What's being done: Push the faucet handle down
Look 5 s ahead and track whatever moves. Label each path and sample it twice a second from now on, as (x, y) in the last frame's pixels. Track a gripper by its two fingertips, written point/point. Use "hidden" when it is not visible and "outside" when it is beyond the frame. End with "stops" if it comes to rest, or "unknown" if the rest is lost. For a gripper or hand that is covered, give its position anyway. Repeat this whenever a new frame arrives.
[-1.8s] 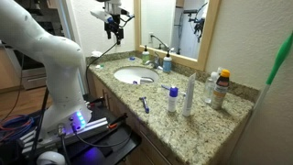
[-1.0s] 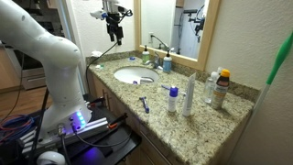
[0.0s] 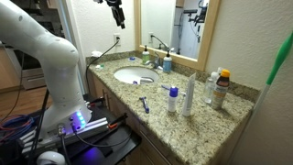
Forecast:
gripper: (124, 28)/(119, 26) (125, 21)/(121, 19) (138, 32)/(132, 31) (141, 36)/(134, 35) (149, 45)/(142, 45) (150, 47)/(143, 47) (157, 51)/(151, 50) (157, 55)/(151, 53) (157, 56)/(153, 54) (153, 55)/(152, 55) (154, 57)/(153, 57)

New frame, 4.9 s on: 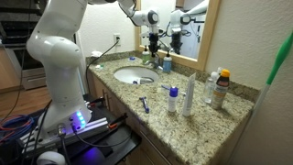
gripper: (154, 57)/(153, 57) (158, 53)/(153, 52) (159, 52)/(152, 50) (160, 53)/(153, 52) (158, 55)/(153, 54) (155, 55)/(153, 55) (154, 57)/(152, 57) (148, 63)/(146, 62) (148, 66)/(146, 65) (155, 50)/(148, 49) (159, 44)/(151, 42)

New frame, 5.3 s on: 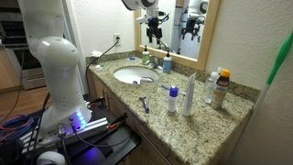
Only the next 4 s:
gripper: (158, 44)/(151, 43) (157, 45)/(150, 43) (156, 45)/(149, 44) (156, 45)/(149, 44) (156, 46)/(149, 44) (155, 50)/(148, 48) (154, 55)/(148, 53) (156, 57)/(151, 55) (156, 58)/(151, 57)

